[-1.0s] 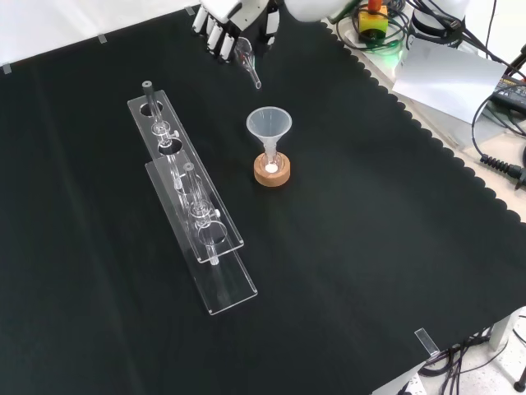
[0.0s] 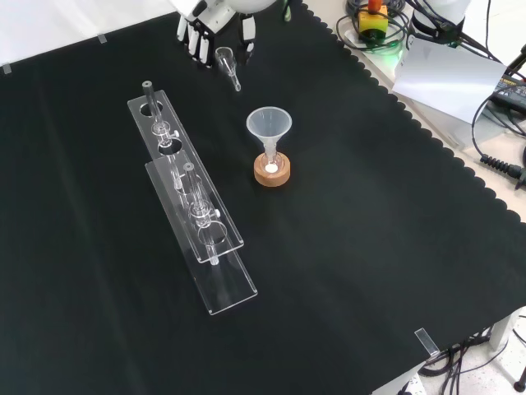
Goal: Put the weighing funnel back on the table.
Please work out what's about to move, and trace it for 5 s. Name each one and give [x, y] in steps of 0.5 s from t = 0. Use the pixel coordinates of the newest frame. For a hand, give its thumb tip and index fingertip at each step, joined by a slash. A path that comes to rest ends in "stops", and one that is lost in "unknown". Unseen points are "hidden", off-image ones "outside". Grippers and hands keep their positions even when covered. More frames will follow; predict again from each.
clear glass weighing funnel: [228, 66] [224, 82] [221, 98] [218, 114] [220, 117] [223, 121] [225, 124] [227, 127] [228, 128] [226, 129] [224, 131]
white five-fingered robot hand: [244, 62]/[210, 66] [240, 78]/[208, 82] [236, 95]/[205, 98] [232, 111]/[202, 114] [234, 115]/[205, 117] [237, 118]/[207, 121] [240, 121]/[210, 125] [242, 123]/[212, 128] [242, 122]/[212, 129] [242, 120]/[206, 130] [242, 118]/[200, 131]

